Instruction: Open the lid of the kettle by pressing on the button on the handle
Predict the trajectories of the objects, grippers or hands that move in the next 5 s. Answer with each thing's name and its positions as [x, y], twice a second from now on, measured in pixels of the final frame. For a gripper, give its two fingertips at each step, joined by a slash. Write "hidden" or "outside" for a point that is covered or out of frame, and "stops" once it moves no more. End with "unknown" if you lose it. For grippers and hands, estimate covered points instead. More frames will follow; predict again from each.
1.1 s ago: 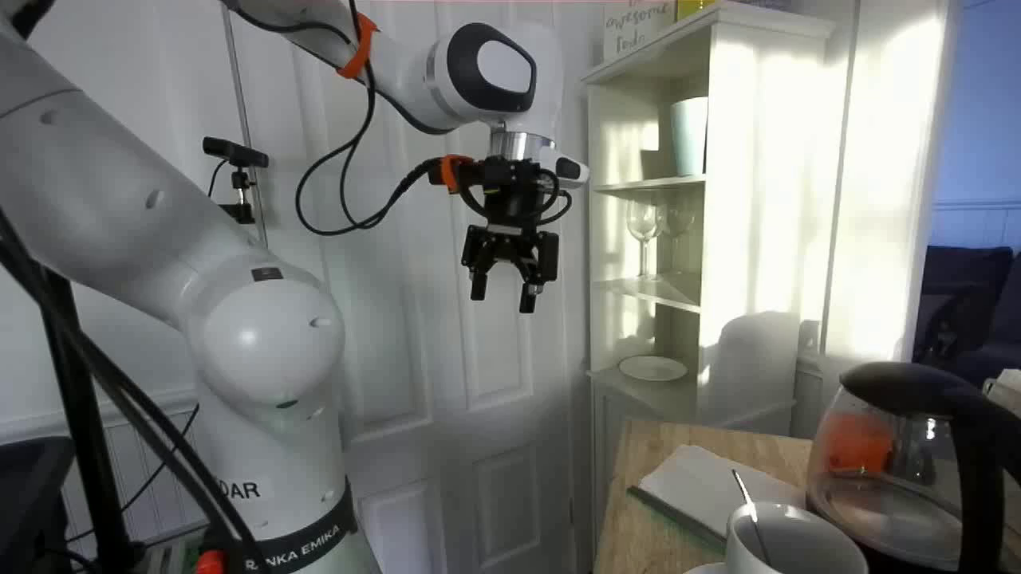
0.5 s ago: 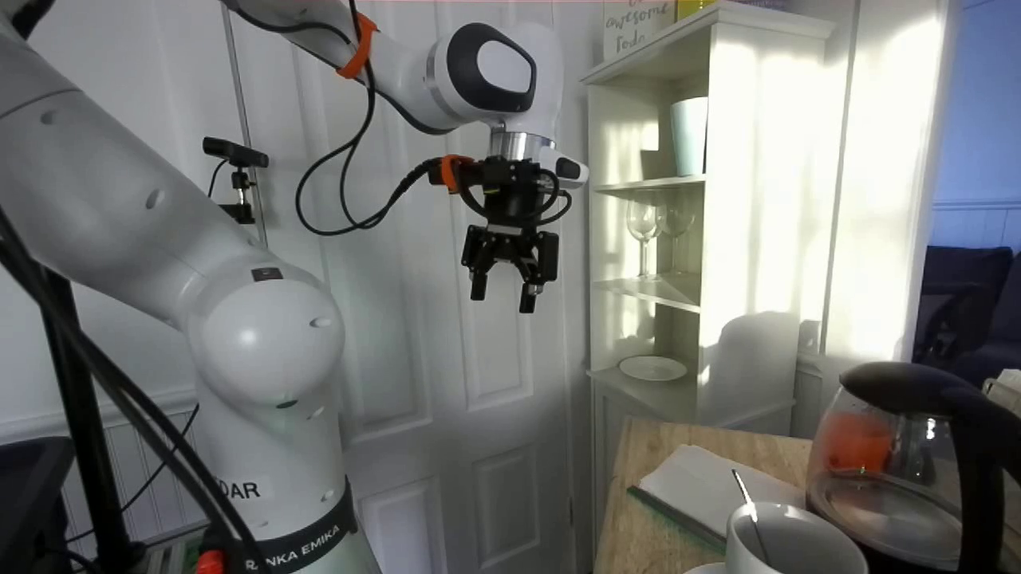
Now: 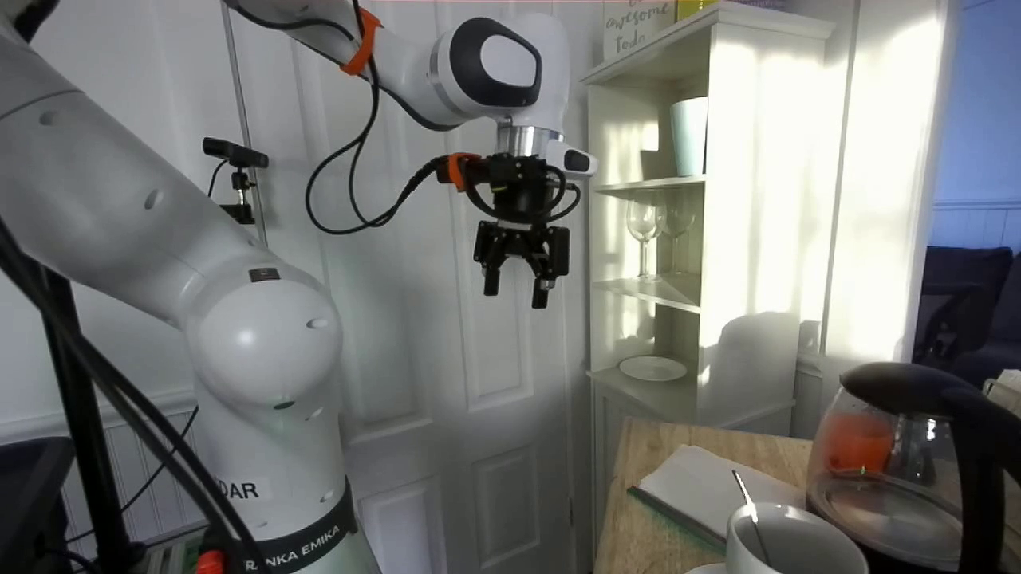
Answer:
gripper: [539, 307]/[495, 296] [638, 283]/[586, 256] [806, 258]/[740, 227] [914, 280]/[887, 269] [978, 388]/[973, 385] [986, 383]/[978, 378] outside outside outside outside outside

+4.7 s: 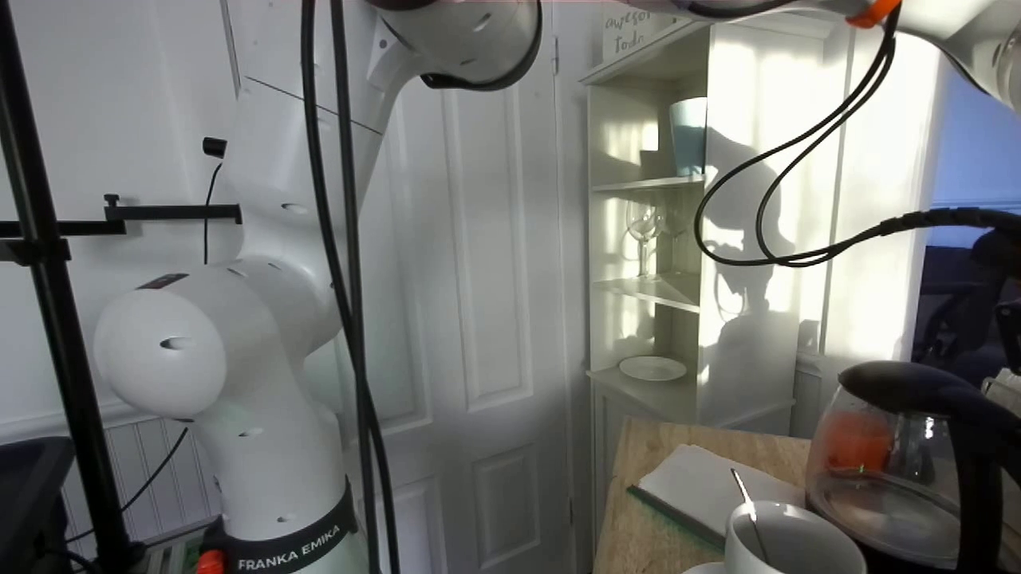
black kettle lid: [909, 387] [903, 385] [897, 382] [894, 380] [893, 375] [912, 352] [926, 334] stops
gripper: outside outside outside/[1017, 426] [1019, 428]/[1012, 424] [1018, 429]/[1011, 425] [1005, 423]/[999, 419] [1002, 422]/[997, 418] outside outside [964, 238]/[921, 226] [908, 180]/[827, 189]

